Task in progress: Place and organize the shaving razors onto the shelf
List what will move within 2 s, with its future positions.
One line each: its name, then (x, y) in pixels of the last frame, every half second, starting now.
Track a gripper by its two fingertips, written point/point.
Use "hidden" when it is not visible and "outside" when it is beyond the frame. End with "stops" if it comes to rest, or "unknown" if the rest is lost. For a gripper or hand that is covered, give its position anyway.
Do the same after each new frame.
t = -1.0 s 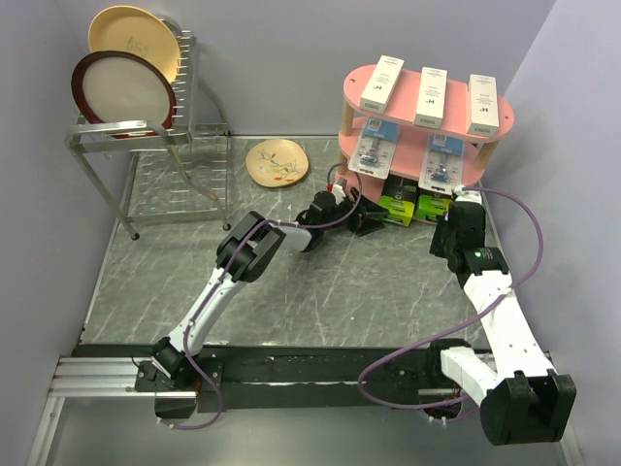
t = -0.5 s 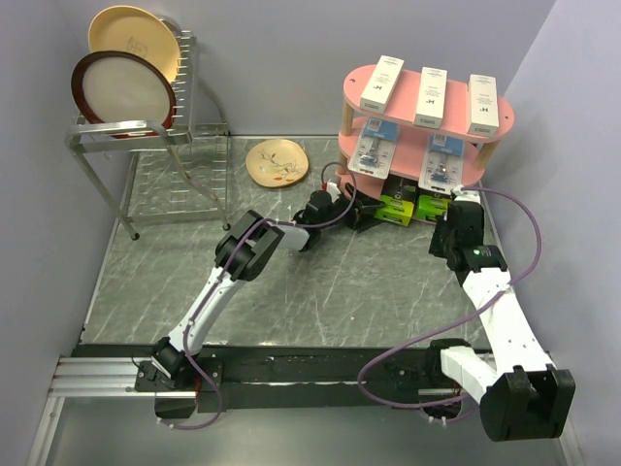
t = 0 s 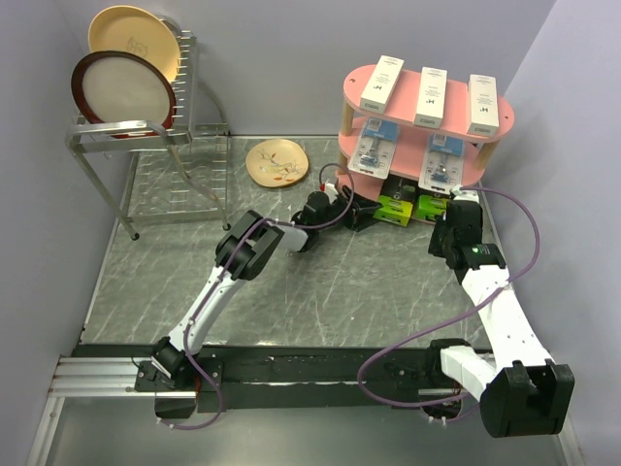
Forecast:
green and black razor box: (396, 199) (376, 188) (365, 184) (359, 183) (357, 183)
robot's left gripper: (377, 216)/(380, 205) (359, 205)/(362, 194) (347, 199)/(349, 188) (338, 196)/(342, 177) (329, 217)/(335, 197)

